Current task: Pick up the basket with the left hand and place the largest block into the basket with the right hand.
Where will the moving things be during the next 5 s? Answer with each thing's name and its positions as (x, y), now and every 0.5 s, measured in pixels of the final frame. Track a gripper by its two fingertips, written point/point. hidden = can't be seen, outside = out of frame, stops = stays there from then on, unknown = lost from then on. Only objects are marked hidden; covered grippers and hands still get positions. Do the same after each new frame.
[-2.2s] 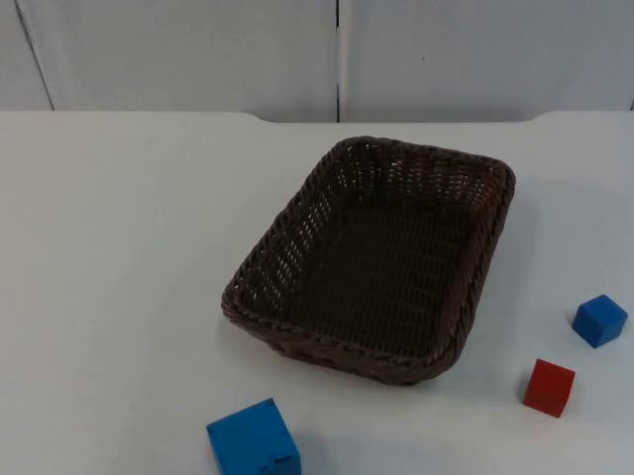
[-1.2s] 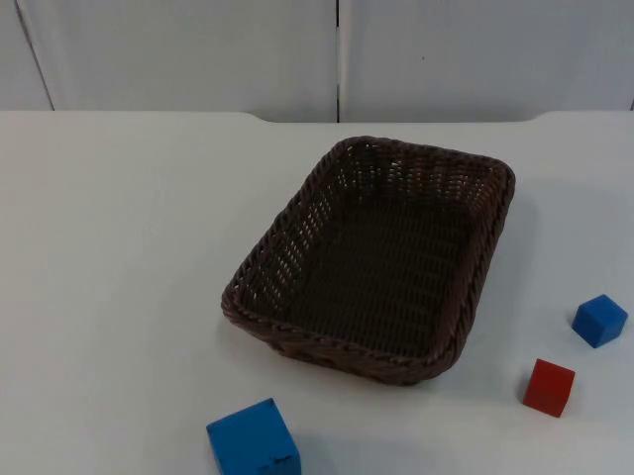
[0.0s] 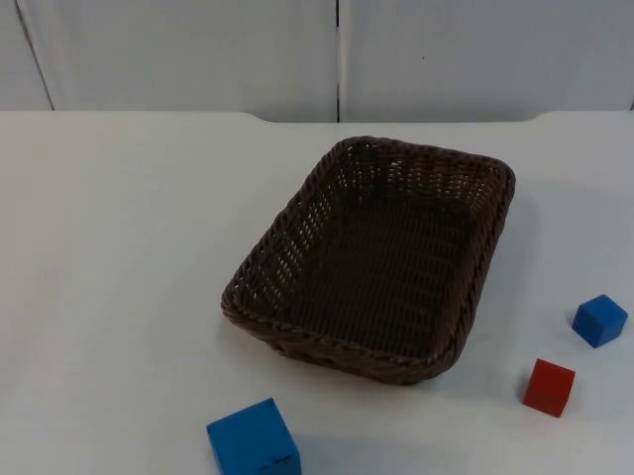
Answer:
dark brown wicker basket: (371, 260) (371, 260) (371, 260) (371, 260) (371, 260) (371, 260) (371, 260) (370, 262) (369, 266) (368, 249) (328, 152)
robot's left gripper: outside outside outside outside (162, 86)/(242, 86) (189, 132)/(262, 135) (263, 163)/(328, 175) (277, 210)/(337, 223) (291, 237)/(320, 243) (306, 227)/(314, 228) (263, 93)/(273, 91)

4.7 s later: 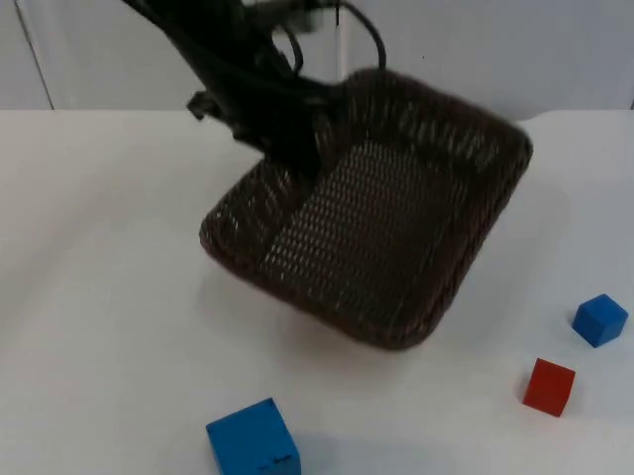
dark brown wicker basket: (368, 210) (302, 113) (204, 72) (167, 35) (163, 25) (162, 22) (162, 22) (162, 22) (161, 23) stops
robot's left gripper: (306, 171)/(315, 172) (237, 81)/(247, 78) (138, 35)/(149, 29) outside outside stops
robot's right gripper: outside outside outside outside outside outside outside (605, 249)/outside (433, 411)/(477, 323) (379, 445)/(427, 351) outside/(399, 368)

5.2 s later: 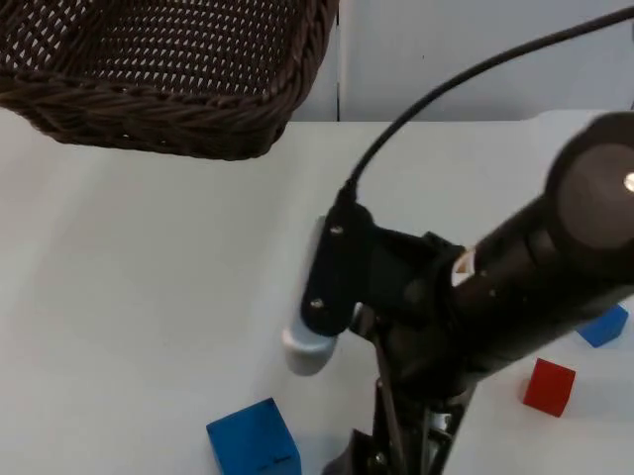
large blue cube: (255, 447) (255, 447) (255, 447) (255, 451) (281, 459) (347, 468) (421, 456) (477, 348) (503, 178) (447, 51) hidden
robot's right gripper: (342, 464)/(361, 350) outside/(278, 386) outside/(217, 409) outside/(230, 446) outside/(250, 455) outside/(328, 463) outside (471, 388)/(469, 334) (493, 201)/(507, 155) outside outside

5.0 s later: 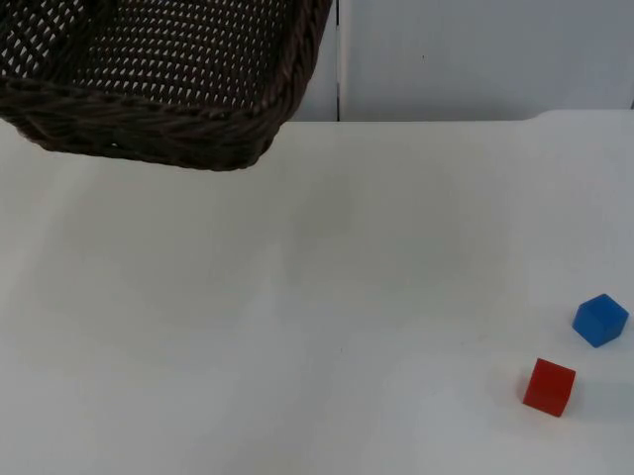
dark brown wicker basket: (149, 37) (155, 50) (160, 60) (161, 65) (199, 106) (237, 146) (330, 184) (412, 201) (421, 211) (421, 226) (421, 229)
large blue cube: hidden (240, 3) (243, 14) (250, 33) (285, 80) (321, 127) (402, 166) (472, 183) (474, 192) (471, 205) (471, 208)
robot's left gripper: outside (83, 12)/(94, 6) (80, 13)/(91, 7) (80, 13)/(91, 7) (80, 15)/(92, 9) (136, 93)/(146, 89) (268, 163)/(277, 159) (353, 180)/(362, 177) (349, 192)/(360, 188) (327, 187)/(387, 162) (302, 60)/(371, 38)
robot's right gripper: outside outside (211, 24)/outside (197, 27)/outside outside outside outside outside outside outside outside

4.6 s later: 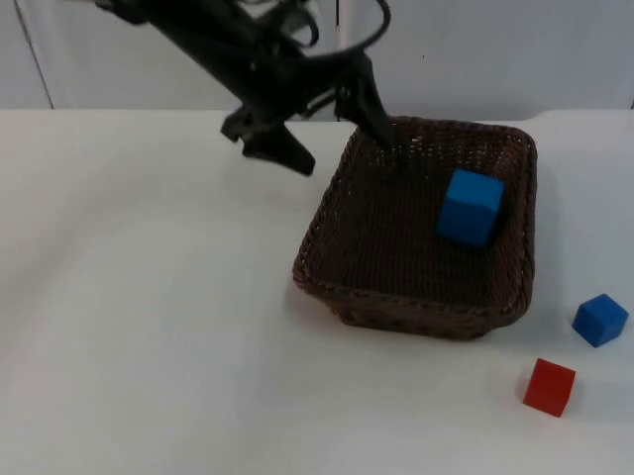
robot's left gripper: (322, 166)/(383, 142) (300, 46)/(370, 24) (324, 5)/outside outside outside outside outside outside outside outside outside

